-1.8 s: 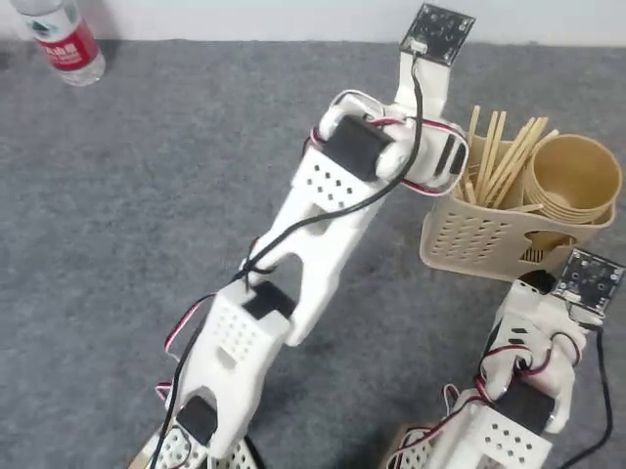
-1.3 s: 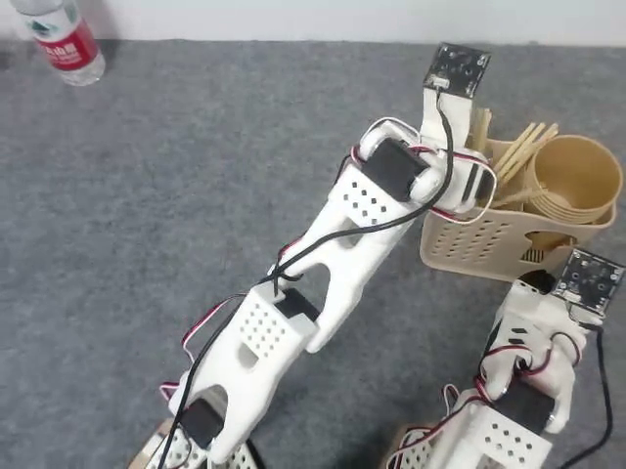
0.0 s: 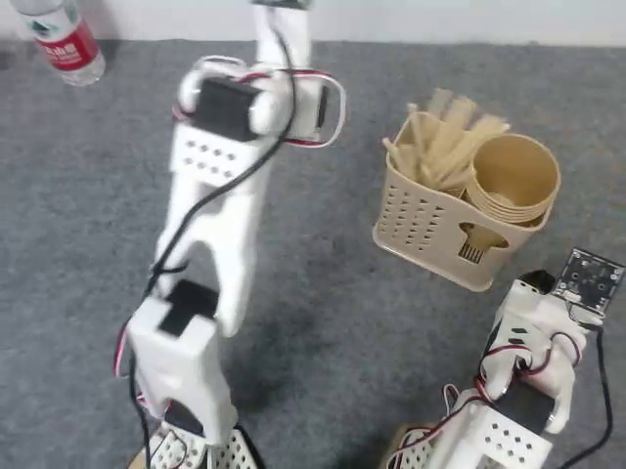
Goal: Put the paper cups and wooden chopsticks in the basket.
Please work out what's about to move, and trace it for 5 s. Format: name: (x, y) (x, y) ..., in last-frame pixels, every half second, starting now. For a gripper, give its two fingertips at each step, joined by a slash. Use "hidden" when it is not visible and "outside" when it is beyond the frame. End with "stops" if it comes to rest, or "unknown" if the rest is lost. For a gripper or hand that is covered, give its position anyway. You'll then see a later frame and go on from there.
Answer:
beige plastic basket: (459, 204) (459, 204) (459, 204) (459, 204) (458, 204) (439, 202) (367, 203) (357, 206) (358, 203) stops
stack of brown paper cups: (511, 182) (510, 182) (508, 183) (507, 184) (505, 183) (485, 182) (409, 181) (399, 183) (400, 173) (402, 162) (402, 162)
bundle of wooden chopsticks: (441, 153) (441, 156) (440, 158) (440, 159) (440, 159) (418, 161) (338, 176) (329, 182) (329, 173) (332, 163) (332, 163)
left gripper: (319, 127)/(282, 123) (286, 159)/(246, 157) (253, 191)/(210, 190) (228, 222)/(184, 222) (236, 243)/(194, 248) (239, 255)/(201, 261) (239, 256)/(201, 262) (239, 256)/(201, 262) (228, 243)/(188, 251) (213, 222)/(168, 232) (196, 196)/(137, 204)
right gripper: (538, 272)/(552, 277) (537, 255)/(558, 261) (537, 238)/(564, 245) (532, 217)/(565, 225) (517, 187)/(543, 194) (492, 195)/(516, 196) (422, 199)/(448, 190) (412, 200)/(438, 191) (447, 173)/(481, 164) (485, 167)/(525, 158) (484, 254)/(524, 250)

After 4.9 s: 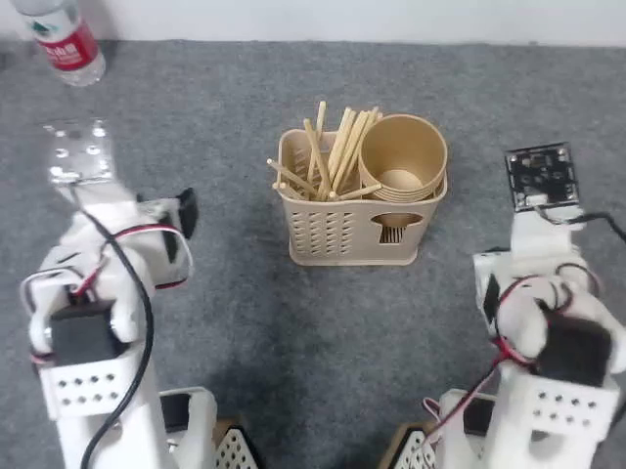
left gripper: (192, 191)/(135, 199) (224, 230)/(153, 237) (222, 285)/(172, 287) (216, 327)/(186, 325) (221, 327)/(192, 324) (232, 324)/(203, 321) stops
right gripper: (485, 254)/(526, 249) (473, 255)/(507, 253) (448, 298)/(477, 296) (428, 333)/(454, 331) (427, 328)/(452, 328) (423, 326)/(446, 325) stops

